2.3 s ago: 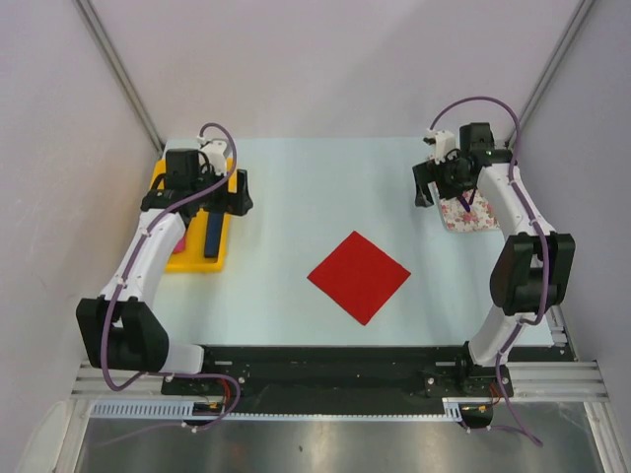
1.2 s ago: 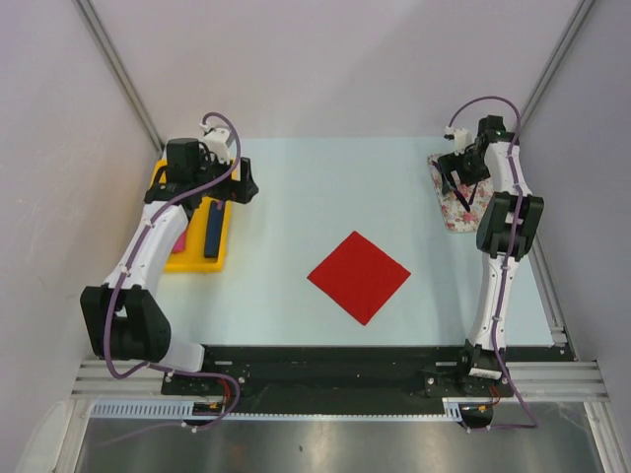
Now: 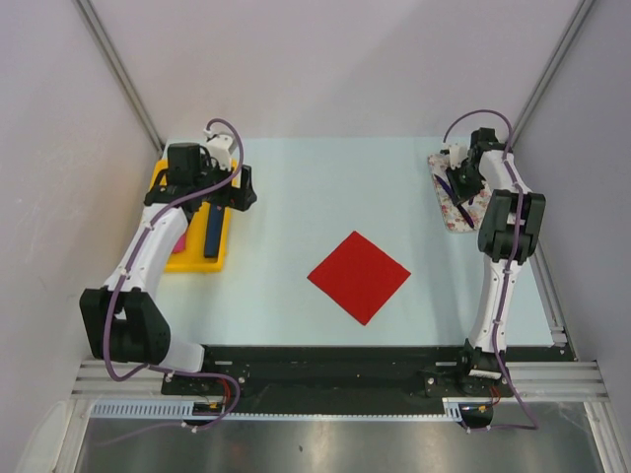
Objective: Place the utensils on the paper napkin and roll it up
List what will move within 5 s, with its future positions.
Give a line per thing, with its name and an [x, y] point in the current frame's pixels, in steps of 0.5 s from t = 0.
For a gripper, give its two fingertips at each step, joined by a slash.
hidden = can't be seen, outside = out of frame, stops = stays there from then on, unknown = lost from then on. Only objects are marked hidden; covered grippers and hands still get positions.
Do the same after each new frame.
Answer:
blue knife: [454, 200] [456, 204] [457, 204] [460, 193] [412, 202] [379, 210] [370, 213] [370, 213] [370, 213] [374, 207] [368, 223]
robot's left gripper: [226, 189]/[255, 197] [225, 190]/[254, 199] [225, 193]/[254, 201] [223, 192]/[253, 199] [210, 191]/[243, 193] [214, 204]/[246, 205] [218, 213]/[249, 215] stops
robot's right gripper: [456, 204]/[458, 203] [460, 213]/[466, 210] [463, 211]/[463, 211] [464, 202]/[464, 202] [429, 195]/[429, 195] [371, 229]/[394, 226] [370, 219]/[383, 212] [368, 220]/[376, 214] [373, 217]/[373, 217] [376, 213]/[376, 213] [375, 222]/[375, 222]

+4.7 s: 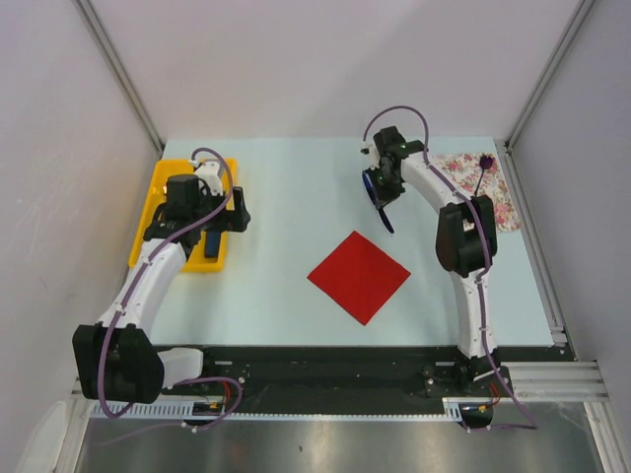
blue knife: [378, 202] [363, 236] [356, 246] [355, 249] [354, 256] stops
purple spoon: [480, 179] [480, 179] [480, 179] [480, 179] [480, 179] [480, 179] [480, 179] [480, 179] [480, 179] [481, 180] [458, 188]
robot's left gripper: [217, 215]/[248, 217] [217, 218]/[248, 219] [216, 223]/[247, 223] [216, 223]/[247, 223] [216, 223]/[247, 223] [216, 225]/[247, 225] [219, 212]/[250, 213] [223, 203]/[253, 204] [225, 199]/[254, 200] [223, 198]/[253, 199] [222, 175]/[253, 180]
robot's right gripper: [380, 207]/[380, 207] [366, 240]/[366, 240] [358, 249]/[358, 249] [357, 252]/[357, 252] [355, 259]/[355, 259] [347, 259]/[363, 260] [378, 194]/[407, 194] [464, 166]/[487, 172] [477, 174]/[490, 178] [482, 175]/[484, 176] [482, 176]/[482, 176]

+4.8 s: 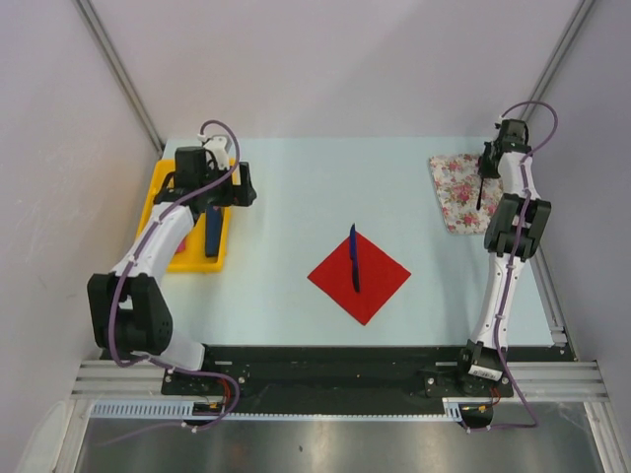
purple spoon: [482, 181] [432, 195] [389, 225] [369, 252] [366, 260] [364, 261] stops
robot's left gripper: [225, 193]/[255, 195] [219, 156]/[251, 164] [261, 215]/[289, 227] [265, 216]/[292, 228] [263, 222]/[290, 234] [263, 223]/[290, 234] [263, 223]/[290, 234] [278, 231]/[301, 251] [342, 296]/[343, 315] [366, 319]/[365, 327] [365, 323]/[364, 330]
robot's right gripper: [483, 176]/[483, 176] [458, 164]/[458, 164] [379, 230]/[379, 230] [367, 247]/[367, 247] [365, 251]/[365, 251] [363, 250]/[364, 250] [361, 249]/[361, 249] [355, 240]/[374, 242] [379, 250]/[395, 253] [383, 266]/[395, 269] [386, 269]/[398, 274]

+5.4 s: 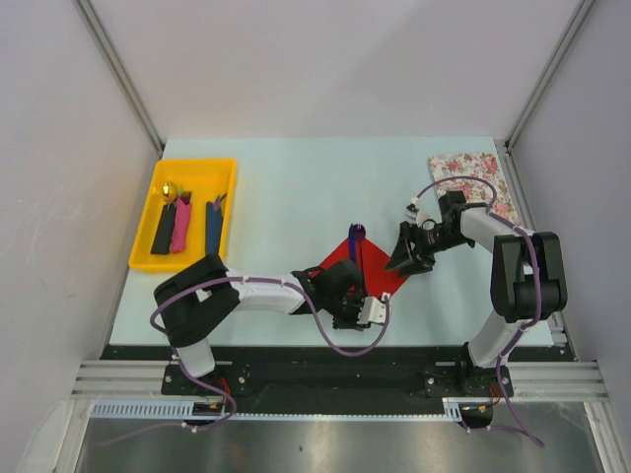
robot's left gripper: [365, 322]/[363, 330] [369, 323]/[368, 325] [367, 320]/[367, 320] [370, 290]/[370, 290] [367, 278]/[367, 278] [366, 275]/[366, 275] [357, 258]/[360, 268] [346, 261]/[354, 274] [350, 272]/[354, 275] [355, 272]/[355, 272] [356, 272]/[356, 272]
robot's right gripper: [386, 268]/[398, 274] [388, 267]/[399, 273] [388, 267]/[398, 272] [388, 268]/[397, 273] [382, 273]/[392, 279] [378, 280]/[386, 283] [383, 287]/[383, 287] [383, 287]/[383, 287] [383, 287]/[383, 287] [383, 278]/[386, 278] [374, 276]/[375, 277]

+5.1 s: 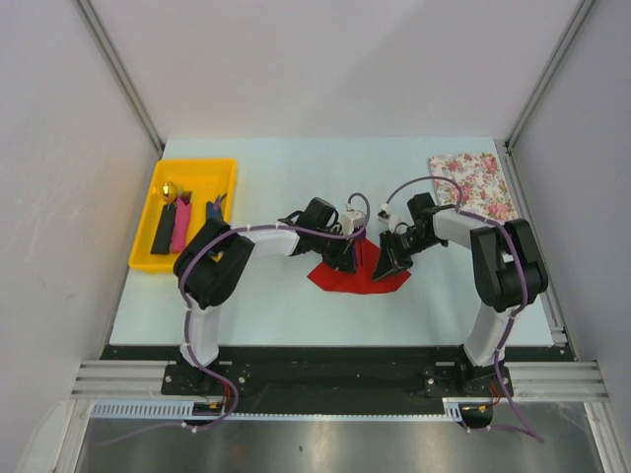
robot's left gripper: [356, 272]/[356, 272] [349, 269]/[352, 271] [353, 275]/[354, 277] [349, 290]/[350, 291] [327, 286]/[335, 288] [319, 281]/[325, 283] [350, 288]/[354, 289] [349, 286]/[351, 286] [349, 286]/[351, 286] [349, 286]/[351, 286] [325, 272]/[336, 272]
robot's right gripper: [373, 278]/[374, 278] [374, 287]/[374, 287] [374, 287]/[374, 287] [374, 287]/[374, 287] [374, 287]/[374, 287] [374, 287]/[374, 287] [373, 287]/[374, 287] [364, 275]/[365, 275] [357, 276]/[357, 276] stops

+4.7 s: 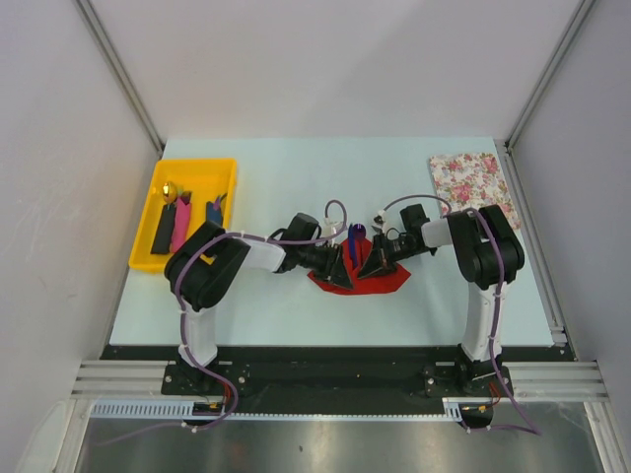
red paper napkin: [359, 268] [359, 268] [360, 268] [361, 268] [364, 268] [370, 268] [374, 268] stops
robot's left gripper: [349, 286]/[353, 286] [308, 265]/[321, 264] [317, 275]/[328, 274] [334, 271]/[345, 270] [326, 274]/[328, 274] [348, 271]/[348, 271] [365, 272]/[365, 272] [367, 273]/[367, 273] [367, 273]/[367, 273] [367, 273]/[367, 273] [371, 269]/[371, 269]
robot's right gripper: [358, 277]/[358, 277] [358, 276]/[358, 276] [358, 276]/[358, 276] [358, 277]/[358, 277] [359, 277]/[359, 277] [358, 277]/[358, 277] [358, 277]/[358, 277] [361, 274]/[362, 274] [375, 270]/[379, 272] [378, 279]/[384, 281] [379, 283]/[379, 283]

